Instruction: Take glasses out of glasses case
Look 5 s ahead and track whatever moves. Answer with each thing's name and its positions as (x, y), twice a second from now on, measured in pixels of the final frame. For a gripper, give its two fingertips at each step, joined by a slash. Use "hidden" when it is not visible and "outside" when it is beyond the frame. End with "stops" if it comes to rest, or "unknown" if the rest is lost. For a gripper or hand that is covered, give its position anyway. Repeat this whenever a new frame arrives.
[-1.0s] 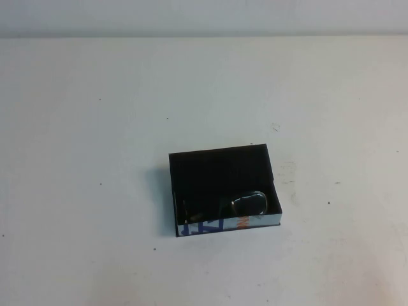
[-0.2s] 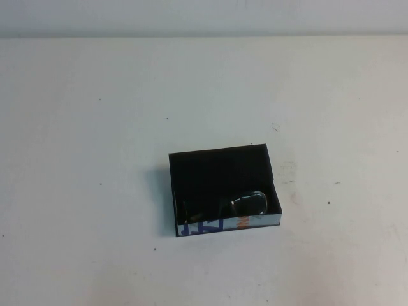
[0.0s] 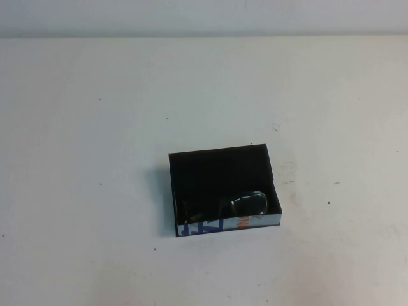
black-framed glasses: (226, 207) (226, 207) (227, 215) (227, 215) (227, 215) (227, 215) (226, 213) (226, 199) (270, 150) (346, 168) (372, 202)
black robot gripper: outside outside (302, 182)/(279, 178) (244, 208)/(227, 202) (244, 219)/(229, 213) (244, 223)/(229, 216) (242, 222)/(228, 213) (242, 211)/(228, 200) (274, 157)/(265, 147) (344, 168)/(339, 160) (370, 200)/(365, 192)

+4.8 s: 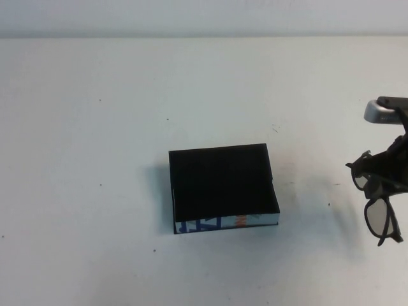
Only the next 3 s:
black-framed glasses: (374, 198) (367, 208) (363, 211) (363, 208) stops
black robot gripper: (372, 197)/(368, 189) (366, 205)/(360, 198) (363, 209)/(355, 203) outside outside outside outside

